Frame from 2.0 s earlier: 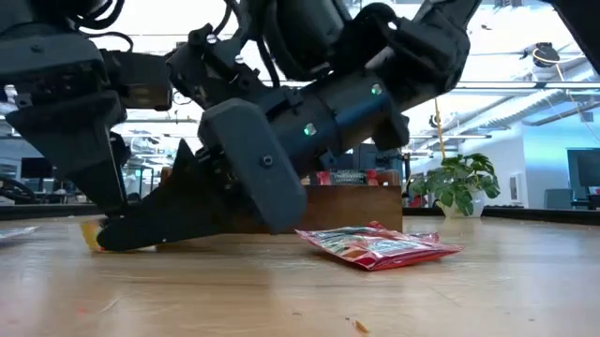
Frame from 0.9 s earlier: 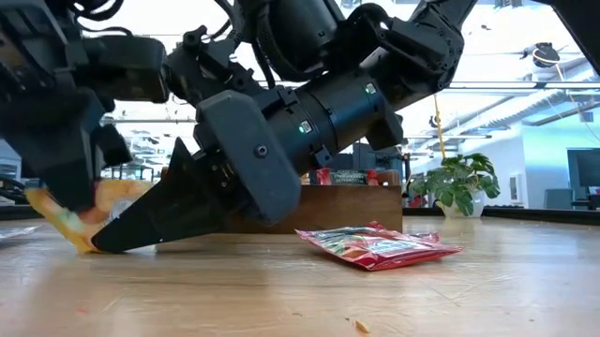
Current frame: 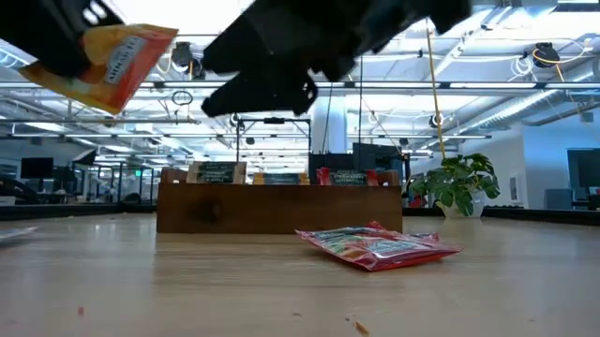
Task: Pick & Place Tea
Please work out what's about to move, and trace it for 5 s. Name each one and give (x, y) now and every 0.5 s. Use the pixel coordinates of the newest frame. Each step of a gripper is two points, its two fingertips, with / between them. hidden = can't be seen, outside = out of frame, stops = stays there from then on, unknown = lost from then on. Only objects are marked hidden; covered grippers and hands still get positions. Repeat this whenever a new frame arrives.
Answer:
yellow mango tea packet: (101, 66) (148, 120) (176, 89) (184, 107) (178, 92) (159, 39) (160, 25) (169, 31) (180, 44) (194, 55) (206, 58)
robot's left gripper: (89, 77)/(87, 77) (134, 122)/(133, 122) (167, 96)/(166, 96) (174, 100)/(174, 101) (129, 61)/(105, 53) outside (142, 36)/(114, 19) (132, 33)/(131, 32) (146, 50)/(146, 50) (166, 62)/(165, 62) (175, 65)/(174, 65)
robot's right gripper: (186, 46)/(197, 92) (188, 43)/(203, 93) (195, 53)/(211, 100) (202, 94)/(202, 95) (220, 129)/(221, 130) (195, 53)/(196, 54) (188, 31)/(188, 32) (191, 40)/(191, 41) (234, 27)/(240, 39) (198, 12)/(211, 29) (185, 15)/(196, 33)

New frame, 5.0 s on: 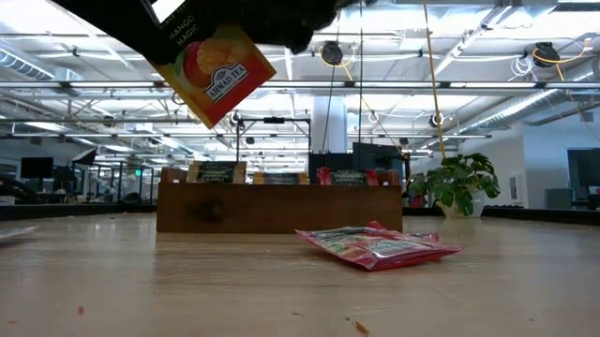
yellow mango tea packet: (206, 58) (210, 65) (213, 80) (270, 80) (274, 104) (278, 128) (282, 149) (279, 170) (274, 182) (274, 192) (279, 199)
robot's left gripper: (175, 65)/(174, 65) (183, 71)/(182, 70) (145, 25)/(110, 2) outside (86, 16)/(68, 10) (86, 3)/outside outside outside outside stops
robot's right gripper: (185, 15)/(196, 33) (183, 9)/(183, 10) (195, 35)/(195, 35) (268, 46)/(268, 46) (278, 92)/(278, 92) (278, 106)/(278, 106) (280, 122)/(280, 122) (275, 145)/(275, 145) (276, 160)/(276, 160) (275, 146)/(281, 154) (281, 141)/(287, 145)

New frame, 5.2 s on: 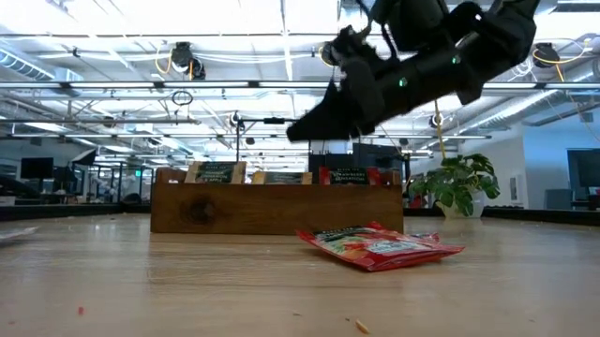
robot's left gripper: outside (143, 74)/(115, 74) (102, 99)/(84, 69) outside outside outside outside outside outside outside outside
robot's right gripper: (282, 130)/(287, 134) (378, 40)/(374, 45) (397, 70)/(396, 70) (393, 28)/(393, 28) (380, 36)/(380, 36) stops

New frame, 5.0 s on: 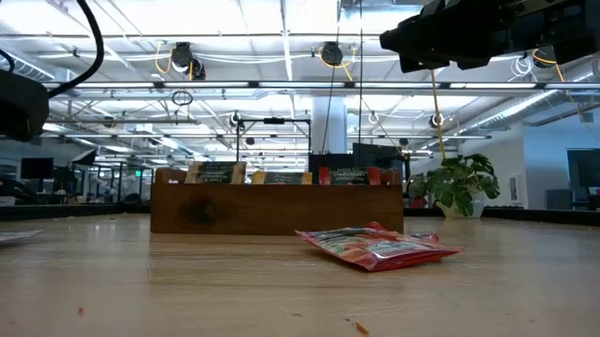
beige vanilla cinnamon apple tea packet: hidden hidden hidden hidden hidden hidden (95, 149) (184, 104) (199, 122) (211, 121) (214, 123)
beige tea packet: (3, 236) (3, 236) (3, 236) (5, 238) (9, 241) (17, 237) (47, 236) (38, 237) stops
robot's left gripper: outside outside outside outside outside outside (102, 94)/(102, 94) (166, 83)/(166, 83) (179, 101)/(179, 101) (192, 101)/(192, 101) (194, 100)/(194, 100)
robot's right gripper: (379, 33)/(379, 33) (379, 33)/(378, 33) (378, 33)/(378, 33) (378, 33)/(378, 33) (378, 33)/(378, 33) (375, 23)/(375, 23) (363, 14)/(363, 15) (244, 53)/(250, 60) (220, 62)/(229, 69) (223, 74)/(230, 82) (227, 85)/(230, 89)

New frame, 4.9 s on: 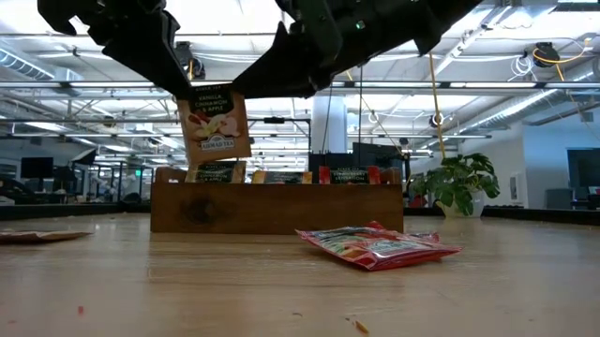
beige vanilla cinnamon apple tea packet: (214, 124) (212, 119) (211, 114) (214, 121) (218, 130) (219, 137) (217, 140) (214, 161) (212, 179) (214, 192) (215, 195)
robot's left gripper: (194, 100)/(194, 100) (197, 103)/(197, 103) (165, 96)/(158, 96) outside outside outside outside outside outside outside outside
robot's right gripper: (227, 86)/(231, 90) (221, 115)/(222, 115) (219, 109)/(219, 109) (231, 98)/(231, 98) (228, 99)/(228, 99) (226, 123)/(226, 123) (223, 124)/(223, 124) (217, 151)/(217, 151) (219, 169)/(220, 169) (214, 150)/(227, 154) (233, 59)/(237, 62)

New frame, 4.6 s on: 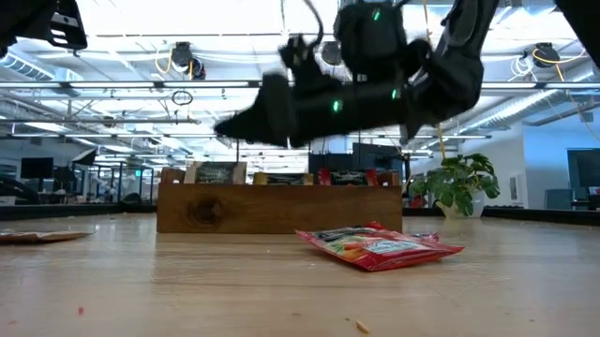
yellow mango tea packet: (283, 201) (283, 201) (283, 201) (283, 201) (283, 201) (283, 201) (283, 201) (291, 201) (300, 201) (312, 201) (313, 201)
beige vanilla cinnamon apple tea packet: (215, 195) (215, 195) (215, 195) (215, 195) (215, 195) (215, 195) (215, 195) (222, 195) (232, 195) (244, 195) (244, 195)
wooden tea box: (279, 205) (279, 205) (279, 205) (279, 205) (279, 205) (279, 205) (279, 205) (290, 205) (301, 206) (315, 206) (315, 206)
robot's left gripper: outside outside outside (71, 4)/(68, 2) (79, 24)/(77, 23) (115, 13)/(114, 12) (129, 48)/(128, 47) (128, 61)/(126, 60) stops
robot's right gripper: (211, 127)/(224, 132) (253, 63)/(253, 64) (335, 93)/(335, 93) (345, 52)/(345, 52) (356, 61)/(356, 61) (372, 47)/(372, 47) (346, 187)/(335, 186) (359, 216)/(346, 219) (367, 221)/(354, 223) (377, 225)/(366, 224) (355, 239)/(348, 235)

